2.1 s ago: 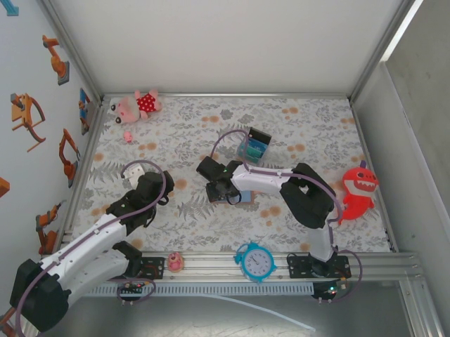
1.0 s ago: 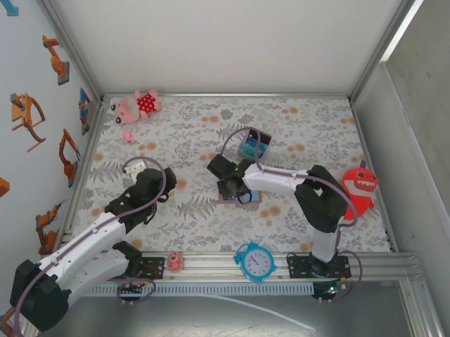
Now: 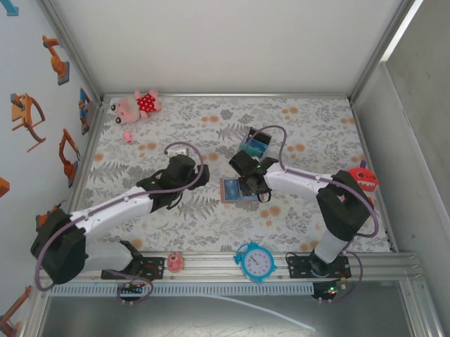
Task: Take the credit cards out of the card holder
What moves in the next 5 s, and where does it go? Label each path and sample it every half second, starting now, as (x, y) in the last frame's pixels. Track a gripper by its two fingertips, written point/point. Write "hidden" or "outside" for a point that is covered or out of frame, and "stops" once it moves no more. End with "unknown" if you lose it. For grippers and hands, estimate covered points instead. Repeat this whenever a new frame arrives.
robot's left gripper: (179, 171)/(203, 170) (207, 177)/(230, 182) (207, 183)/(228, 189) (205, 185)/(224, 190) (199, 185)/(219, 189) stops
robot's right gripper: (248, 189)/(257, 188) (260, 191)/(266, 191) (250, 188)/(254, 189) (239, 189)/(242, 189) (234, 186)/(237, 187) (233, 191)/(235, 191) (232, 189)/(234, 189) (230, 187)/(232, 188) (229, 186)/(231, 187) stops

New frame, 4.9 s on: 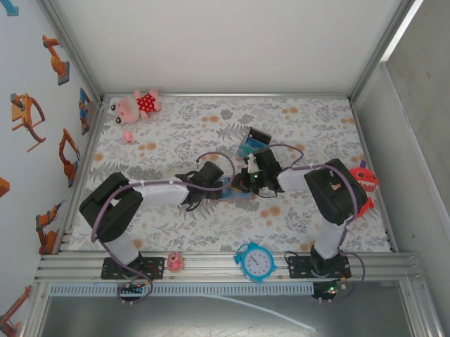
blue credit card: (224, 188) (225, 189) (226, 189) (229, 189) (232, 189) (234, 189) (237, 189) (238, 188) (238, 187) (243, 182) (249, 156)
robot's left gripper: (201, 186)/(217, 189) (201, 186)/(218, 189) (201, 186)/(218, 189) (201, 186)/(218, 189) (201, 186)/(218, 189) (199, 182)/(221, 187) (205, 180)/(227, 187) (205, 181)/(227, 189) (206, 182)/(228, 189) (201, 181)/(223, 187) (195, 174)/(217, 181)
robot's right gripper: (229, 186)/(229, 186) (232, 186)/(232, 186) (232, 186)/(232, 186) (233, 185)/(233, 185) (238, 185)/(238, 185) (241, 186)/(241, 186) (243, 187)/(243, 187) (244, 185)/(244, 186) (238, 187)/(240, 188) (245, 185)/(245, 185) (254, 157)/(254, 157)

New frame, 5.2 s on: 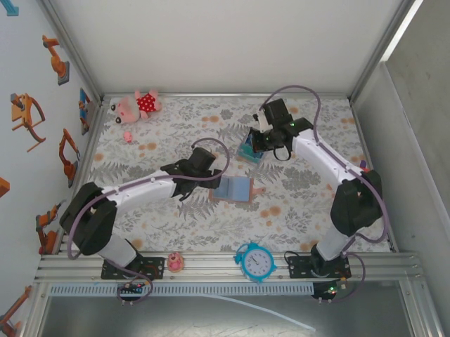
robot's left gripper: (191, 169)/(215, 175) (172, 170)/(197, 172) (163, 169)/(189, 170) (162, 169)/(188, 170) (161, 170)/(187, 170) (162, 170)/(188, 171) (162, 170)/(188, 171) (152, 169)/(179, 165) (139, 175)/(164, 167) (133, 182)/(158, 171) (134, 183)/(158, 172)
robot's right gripper: (255, 145)/(255, 145) (256, 138)/(256, 138) (256, 141)/(256, 141) (256, 140)/(256, 140) (256, 144)/(256, 144) (256, 144)/(258, 142) (257, 142)/(259, 139) (260, 142)/(268, 139) (237, 178)/(247, 177) (218, 188)/(230, 186) (211, 191)/(226, 188)

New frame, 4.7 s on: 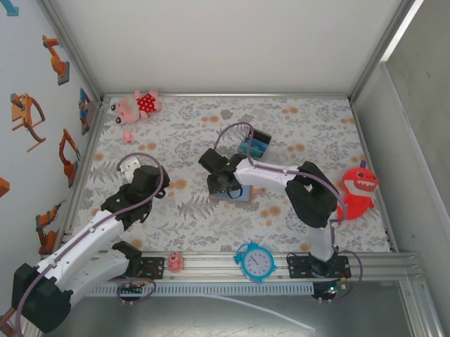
pink card holder: (231, 189) (231, 190) (233, 191) (231, 192) (219, 194) (220, 194) (220, 194) stops
blue credit card: (221, 187) (220, 188) (222, 189) (221, 191) (210, 196) (210, 196) (211, 195) stops
robot's left gripper: (133, 182)/(157, 171) (134, 183)/(158, 172) (135, 183)/(159, 173) (136, 183)/(160, 173) (139, 181)/(163, 171) (147, 182)/(171, 175) (174, 189)/(194, 188) (192, 194)/(203, 194) (200, 190)/(207, 189) stops
robot's right gripper: (214, 188)/(227, 186) (211, 192)/(226, 189) (214, 193)/(226, 190) (223, 193)/(227, 192) (218, 196)/(222, 194) (228, 189)/(233, 187) (238, 186)/(242, 185) (228, 185)/(231, 185) (220, 188)/(223, 188) (219, 191)/(221, 192) (219, 191)/(221, 192)

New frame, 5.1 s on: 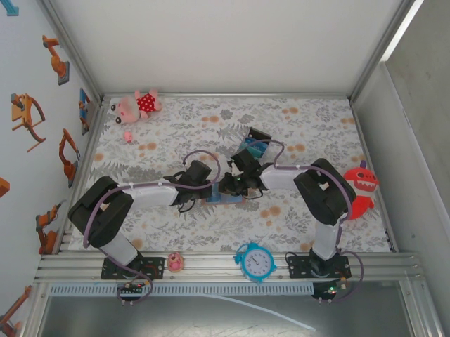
blue credit card: (213, 192) (212, 192) (212, 192) (215, 192) (217, 192) (218, 192) (219, 192) (219, 189) (220, 189) (224, 188) (238, 173)
robot's right gripper: (219, 191)/(221, 192) (217, 190)/(220, 191) (218, 190)/(218, 190) (222, 189)/(222, 189) (225, 191)/(225, 191) (225, 190)/(225, 190) (225, 189)/(225, 189) (220, 184)/(222, 186) (219, 188)/(220, 188) (226, 186)/(226, 186) (239, 174)/(239, 174)

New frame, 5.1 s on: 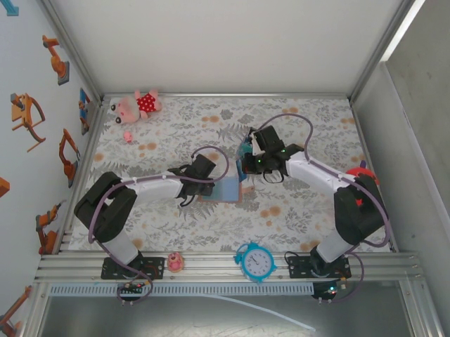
blue credit card: (241, 169) (250, 143) (254, 145) stops
robot's left gripper: (198, 183)/(208, 186) (187, 168)/(211, 170) (165, 170)/(190, 169) (157, 172)/(182, 169) (156, 172)/(181, 169) (155, 173)/(181, 169) (155, 173)/(181, 169) (155, 173)/(181, 169) (149, 173)/(174, 167) (131, 179)/(155, 167) (122, 191)/(145, 177)
robot's right gripper: (243, 168)/(243, 168) (254, 143)/(254, 143) (254, 139)/(254, 139) (254, 139)/(254, 139) (256, 140)/(256, 140) (255, 144)/(255, 144) (255, 145)/(255, 145) (259, 143)/(262, 140) (262, 139)/(269, 136) (235, 168)/(244, 166) (209, 189)/(222, 185)

